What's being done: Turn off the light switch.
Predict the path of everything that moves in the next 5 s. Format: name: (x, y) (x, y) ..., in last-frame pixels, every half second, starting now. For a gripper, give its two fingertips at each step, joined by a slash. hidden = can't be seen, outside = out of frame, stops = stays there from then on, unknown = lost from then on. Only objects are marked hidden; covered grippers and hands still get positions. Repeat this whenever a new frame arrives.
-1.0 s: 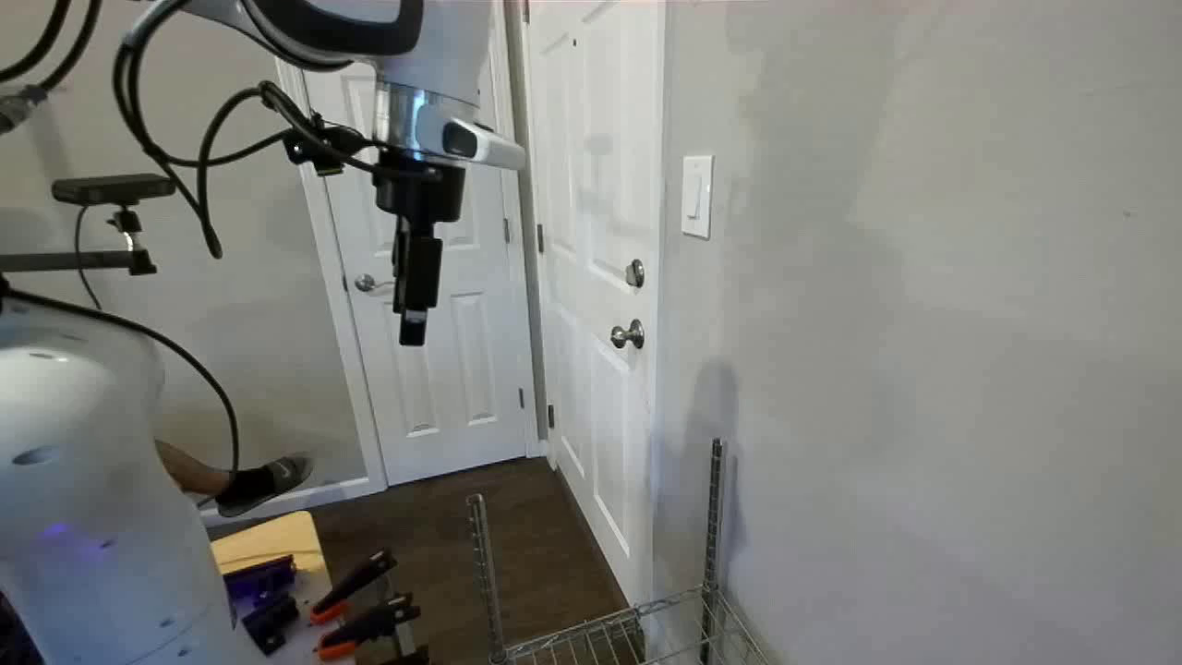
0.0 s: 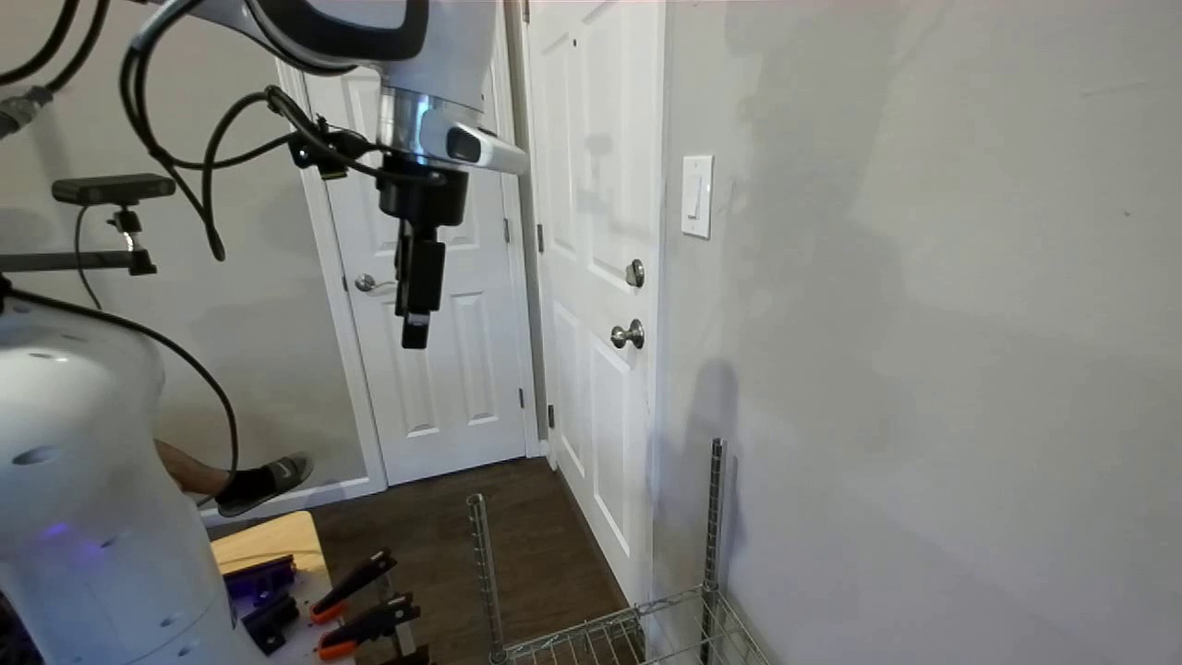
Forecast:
gripper: (413, 347)/(407, 319) (462, 385)/(452, 360) (529, 374)/(521, 366) (564, 332)/(562, 331) (581, 276)/(580, 276) (607, 290)/(597, 289) (601, 363)/(572, 357) (554, 343)/(513, 331) (562, 307)/(519, 297) (561, 309)/(522, 300) (577, 277)/(557, 273)

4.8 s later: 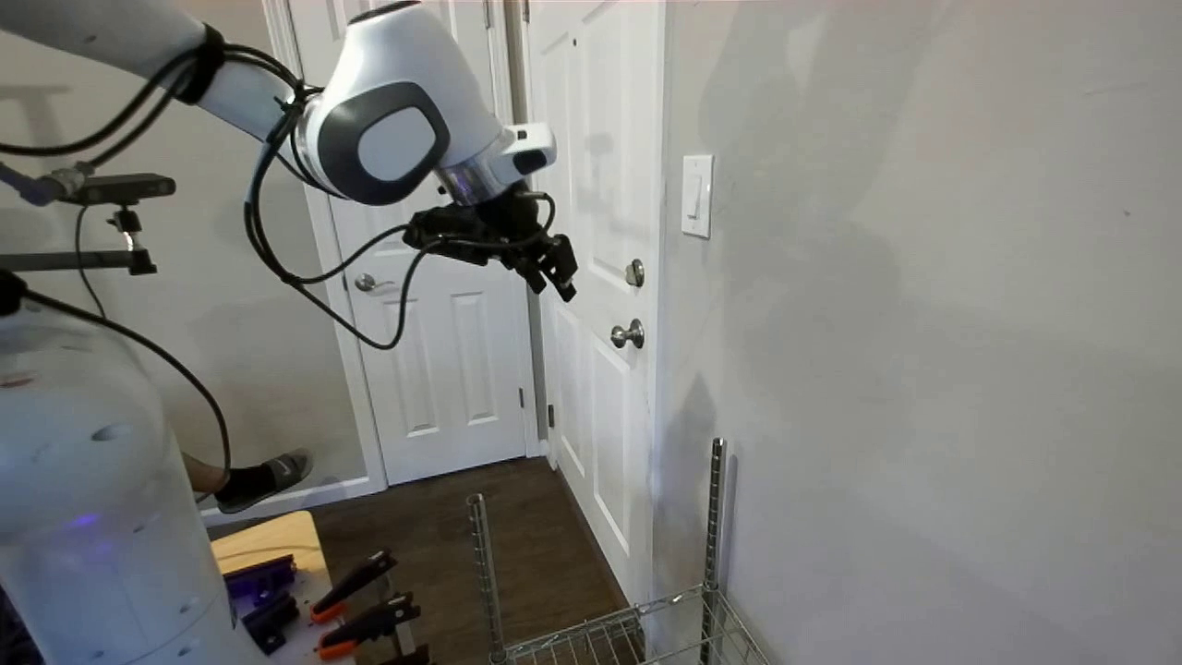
gripper: (569, 299)/(541, 291) (581, 248)/(574, 247) (597, 177)/(596, 177) (663, 158)/(662, 159) (672, 188)/(671, 188) (691, 187)/(689, 187) (663, 221)/(662, 221) (669, 214)/(668, 214) (679, 210)/(678, 210) (687, 212)/(686, 212) (668, 204)/(667, 204)

